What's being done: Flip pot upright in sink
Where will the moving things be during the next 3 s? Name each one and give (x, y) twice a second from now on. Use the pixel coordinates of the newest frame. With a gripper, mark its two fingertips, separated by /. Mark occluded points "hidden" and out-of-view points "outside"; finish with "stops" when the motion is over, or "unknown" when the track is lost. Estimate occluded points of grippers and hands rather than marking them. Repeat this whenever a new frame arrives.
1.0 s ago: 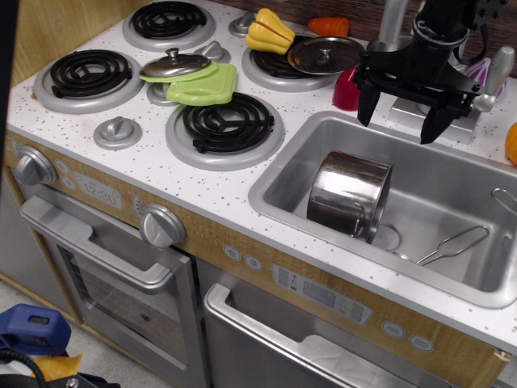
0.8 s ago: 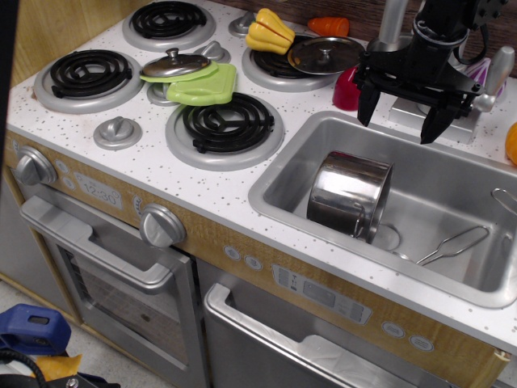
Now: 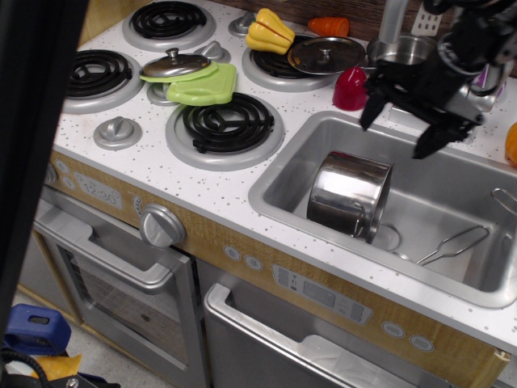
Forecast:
stainless steel pot: (350, 196) (350, 196) (350, 196) (345, 195) (336, 192) (342, 186) (359, 192)
black robot gripper: (363, 129)/(416, 158) (345, 141)/(395, 169) (336, 162)/(385, 192) (335, 162)/(372, 185) (337, 161)/(354, 172) (322, 153)/(335, 159) (318, 168)/(330, 171)

